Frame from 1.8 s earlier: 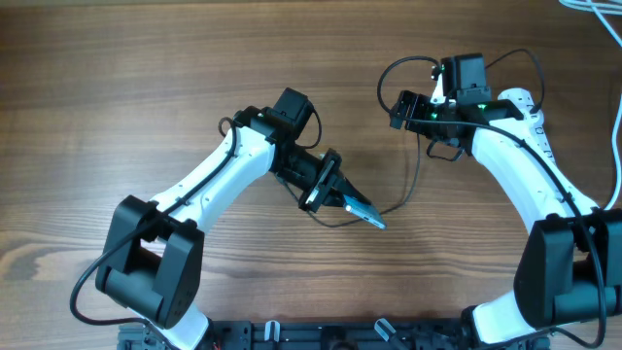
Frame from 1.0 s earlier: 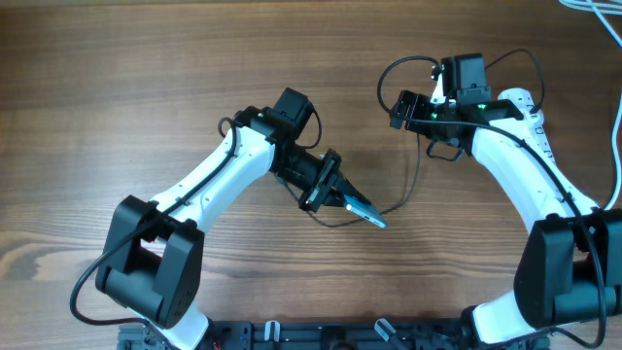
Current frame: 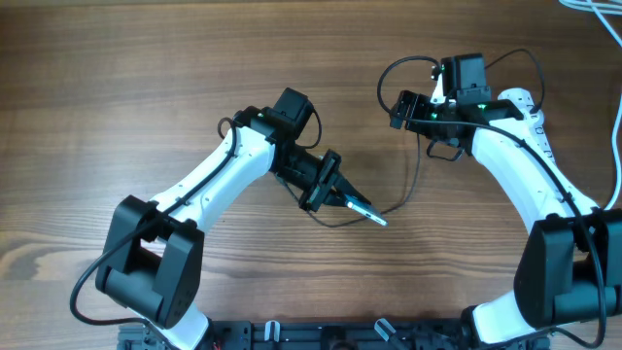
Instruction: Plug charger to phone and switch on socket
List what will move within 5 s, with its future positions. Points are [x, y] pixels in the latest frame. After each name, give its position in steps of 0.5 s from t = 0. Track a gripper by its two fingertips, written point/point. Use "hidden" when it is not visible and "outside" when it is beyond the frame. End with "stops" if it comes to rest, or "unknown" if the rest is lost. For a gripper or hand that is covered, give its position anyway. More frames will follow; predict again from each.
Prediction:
blue-screen smartphone: [358, 206] [358, 206] [354, 203] [349, 200] [333, 197] [318, 194] [276, 166] [243, 158] [238, 154] stops
robot's left gripper: [368, 207]/[369, 206] [368, 207]/[369, 206] [366, 204]/[366, 203] [363, 201]/[364, 200] [362, 201]/[363, 200] [316, 194]/[318, 193] [270, 162]/[271, 161] [240, 153]/[241, 152] stops
robot's right gripper: [393, 112]/[433, 126] [393, 112]/[433, 126] [393, 112]/[433, 126] [393, 112]/[433, 126] [393, 112]/[433, 126] [393, 112]/[433, 126] [401, 71]/[422, 109] [417, 72]/[413, 119] [322, 182]/[360, 178] [319, 239]/[334, 227] [296, 211]/[312, 189]

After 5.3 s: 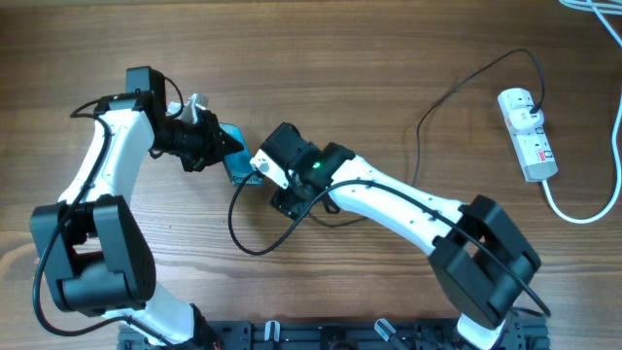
black charger cable: [419, 142] [419, 142] [423, 140] [432, 137] [442, 134] [453, 131] stops
robot's right gripper: [283, 205]/[300, 176] [296, 220]/[312, 192] [317, 219]/[322, 208] [379, 197]/[383, 193] [357, 183]/[385, 163] [356, 172]/[372, 161] [347, 154]/[371, 142] [366, 147]/[373, 145] [364, 142]/[374, 138] [363, 141]/[372, 137] [367, 150]/[368, 149]

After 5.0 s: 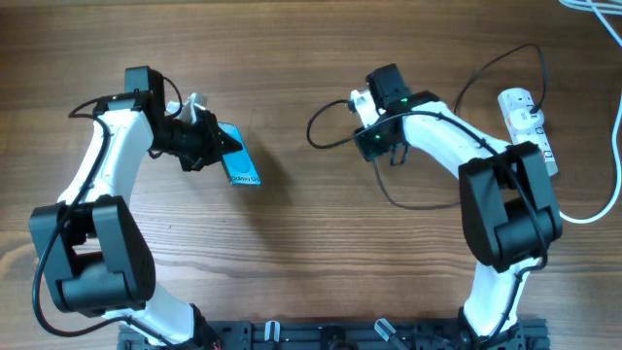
blue-screen smartphone: [236, 154] [236, 151] [238, 149] [246, 135] [252, 123] [289, 99] [298, 89] [297, 84] [290, 77] [289, 72] [289, 70]
black charger cable: [455, 130] [457, 131] [457, 131] [447, 141] [435, 149] [428, 146] [424, 141] [423, 136] [422, 132] stops
robot's left gripper: [239, 149]/[240, 149] [239, 146]/[240, 146] [242, 143]/[243, 143] [261, 117]/[261, 117] [261, 113]/[261, 113] [281, 83]/[282, 82] [310, 78]/[310, 78] [301, 73]/[301, 73] [299, 64]/[299, 64] stops
robot's right gripper: [367, 150]/[368, 149] [364, 154]/[374, 151] [370, 154]/[371, 153] [363, 176]/[364, 176] [336, 181]/[336, 181] [318, 181]/[318, 181] [309, 154]/[309, 154] [308, 148]/[308, 148] [305, 138]/[305, 138] [303, 132]/[303, 132] [303, 130]/[303, 130]

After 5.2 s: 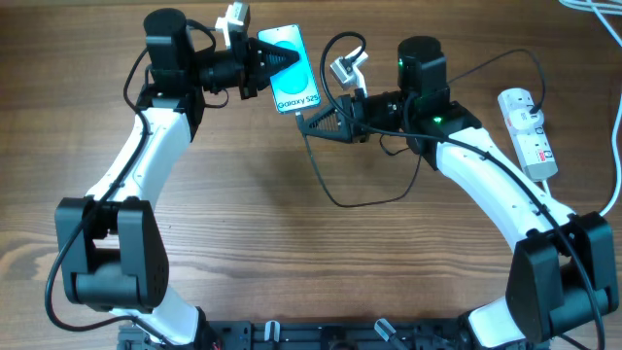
blue-screen smartphone: [289, 69] [287, 69] [286, 68] [286, 68] [285, 66] [278, 59] [276, 63] [280, 65] [280, 66] [291, 82] [289, 81]
black charger cable: [421, 128] [421, 128] [421, 127] [421, 127] [421, 126] [420, 122] [421, 119] [419, 121] [415, 123] [435, 122] [445, 118]
robot's left gripper: [298, 59]/[298, 58] [289, 56]/[289, 55] [294, 58]/[294, 58] [295, 59]/[295, 58] [294, 58]/[294, 57] [287, 50]/[287, 49] [287, 59]/[287, 58] [289, 55]/[289, 54] [292, 56]/[292, 55] [299, 72]/[299, 71] [297, 71]/[297, 70]
robot's right gripper: [303, 128]/[303, 129] [303, 128]/[303, 128] [303, 127]/[303, 127] [303, 126]/[303, 127] [302, 123]/[302, 124] [298, 112]/[298, 113] [298, 115]/[298, 115] [300, 103]/[300, 104] [278, 91]/[278, 91] [363, 148]/[363, 148] [391, 159]/[411, 160]

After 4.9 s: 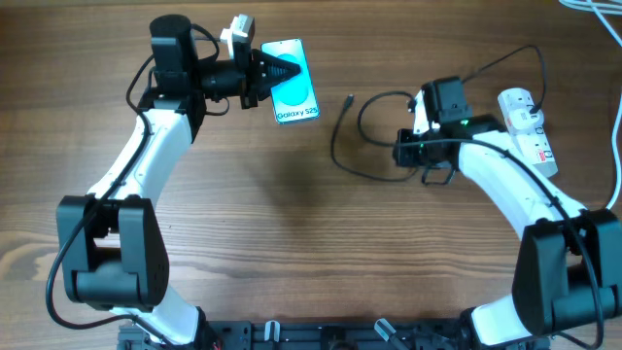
blue-screen smartphone: [291, 81] [285, 80] [285, 80] [285, 80] [289, 81] [293, 82] [277, 76] [266, 69] [276, 86] [279, 86] [281, 86]
black charger cable: [441, 117] [459, 125] [465, 128] [458, 127] [462, 127] [464, 125] [457, 129] [443, 132] [431, 137] [427, 135] [425, 133]
robot's left gripper: [299, 72]/[299, 71] [293, 70]/[293, 69] [293, 70]/[293, 69] [293, 70]/[293, 69] [294, 71]/[294, 70] [302, 72]/[302, 72] [285, 66]/[285, 65] [274, 58]/[274, 57] [283, 74]/[284, 74] [291, 77]/[292, 77] [289, 76]/[290, 76]
robot's right gripper: [394, 153]/[411, 154] [434, 180]/[459, 186] [383, 127]/[407, 130] [379, 139]/[392, 140] [387, 138]/[391, 138] [386, 134]/[386, 134] [376, 141]/[376, 141] [350, 149]/[350, 149] [323, 162]/[323, 162] [312, 155]/[312, 155] [310, 152]/[311, 152]

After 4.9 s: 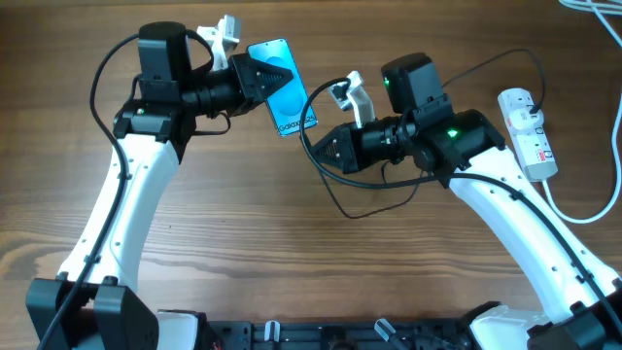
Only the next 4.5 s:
blue-screen smartphone: [282, 87] [279, 85] [276, 84] [280, 82] [292, 94] [256, 99] [225, 110] [211, 101] [211, 120] [219, 122]
black charger cable: [425, 133] [424, 132] [424, 131] [421, 132] [420, 124] [420, 119] [420, 118] [420, 118] [420, 118] [440, 129]
robot's left gripper: [290, 76]/[290, 76] [285, 74]/[286, 73] [284, 73]/[285, 72] [287, 72]/[287, 71] [298, 84]/[299, 84] [262, 90]/[263, 89] [224, 103]/[225, 102] [207, 93]/[208, 92] [208, 112]/[209, 111] [221, 117]/[221, 116]
robot's right gripper: [311, 153]/[311, 153] [310, 147]/[310, 147] [309, 146]/[309, 145] [307, 145]/[307, 145] [310, 146]/[310, 146] [344, 161]/[352, 158] [327, 158]/[352, 147] [310, 112]/[332, 105] [302, 130]/[315, 126] [360, 188]/[361, 188]

